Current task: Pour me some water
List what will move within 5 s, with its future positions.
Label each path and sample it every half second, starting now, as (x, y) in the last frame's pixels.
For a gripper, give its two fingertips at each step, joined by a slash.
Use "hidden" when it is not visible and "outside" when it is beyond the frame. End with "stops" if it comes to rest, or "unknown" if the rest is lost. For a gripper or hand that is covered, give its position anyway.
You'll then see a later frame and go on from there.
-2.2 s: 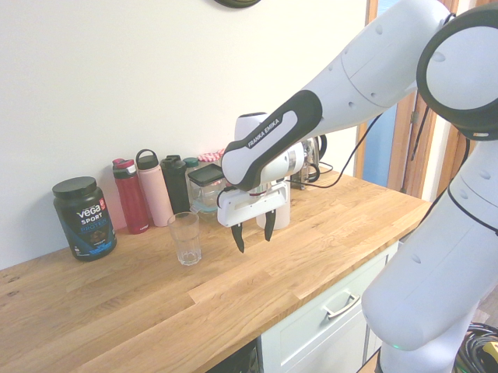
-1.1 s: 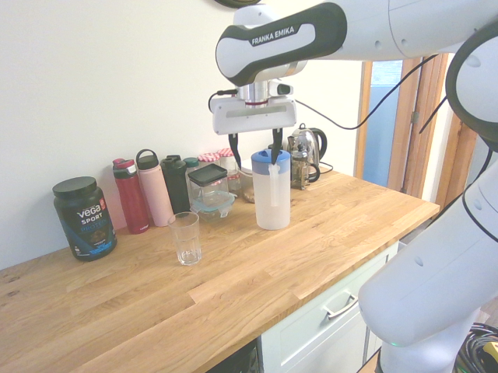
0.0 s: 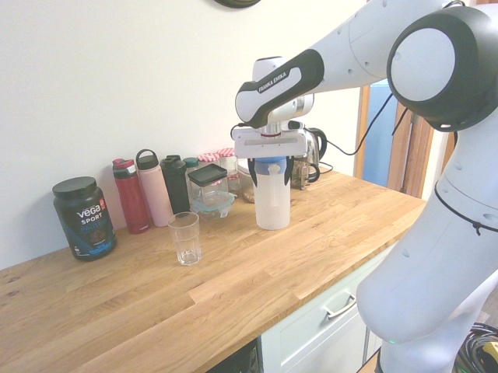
translucent pitcher with blue lid: (272, 190) (271, 190) (270, 190) (271, 190) (274, 186) (266, 179) (252, 183) (239, 187) (228, 193) (235, 199) (233, 201)
robot gripper: (256, 186)/(286, 185) (260, 187)/(283, 185) (265, 188)/(280, 185) (269, 188)/(279, 184) (274, 182)/(283, 176) (273, 172)/(283, 166) (268, 173)/(275, 168) (256, 172)/(260, 167) (242, 176)/(245, 170) (244, 181)/(247, 176) (240, 185)/(243, 179)

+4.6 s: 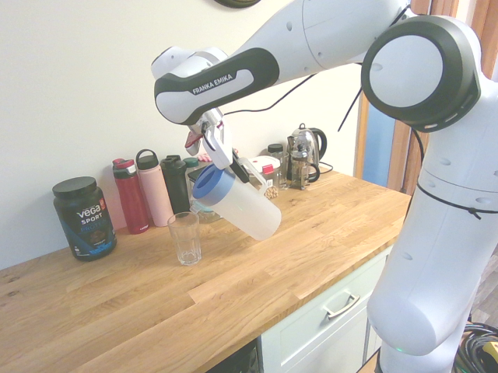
translucent pitcher with blue lid: (237, 200) (232, 201) (229, 201) (225, 201) (223, 200) (235, 181) (249, 165) (267, 170) (275, 176) (277, 187) (278, 188)
robot gripper: (245, 183)/(247, 177) (239, 185)/(242, 179) (235, 185)/(237, 179) (231, 184)/(233, 179) (229, 182)/(232, 176) (244, 165)/(248, 160) (261, 152)/(267, 148) (277, 165)/(287, 159) (281, 173)/(294, 167) (283, 184)/(295, 177) (284, 185)/(297, 179)

